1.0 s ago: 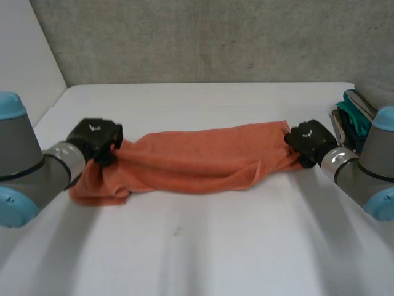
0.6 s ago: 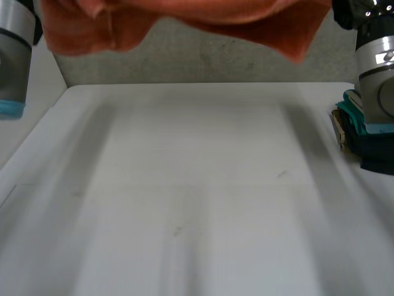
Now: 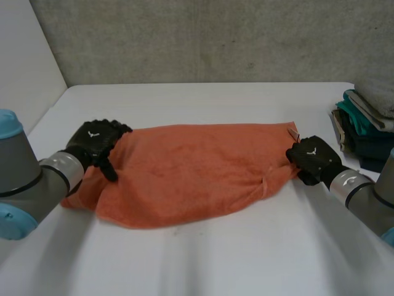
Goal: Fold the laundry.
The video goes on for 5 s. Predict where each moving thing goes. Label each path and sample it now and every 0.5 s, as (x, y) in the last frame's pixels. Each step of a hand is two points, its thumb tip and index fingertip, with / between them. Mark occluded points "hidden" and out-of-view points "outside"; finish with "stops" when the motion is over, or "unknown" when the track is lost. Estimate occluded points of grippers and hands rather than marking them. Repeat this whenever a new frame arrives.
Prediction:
orange towel: (183, 172) (180, 173) (179, 171) (184, 170) (188, 162) (202, 146) (212, 136) (196, 138) (188, 148) (187, 152) (189, 152)
left robot hand: (114, 179)/(130, 130) (90, 233)/(110, 191) (100, 224)/(116, 194) (100, 206)/(109, 185) (94, 178)/(98, 163) (71, 142)/(74, 125) (60, 128)/(65, 111) (82, 138)/(87, 122) (94, 167)/(102, 150) (81, 192)/(92, 160) (101, 187)/(116, 149)
right robot hand: (300, 175)/(289, 160) (302, 166)/(294, 152) (303, 168)/(295, 154) (295, 176)/(276, 157) (294, 164)/(272, 145) (317, 109)/(305, 89) (335, 78)/(327, 54) (312, 112)/(305, 95) (300, 154)/(293, 142) (304, 160)/(298, 149) (303, 163)/(298, 152)

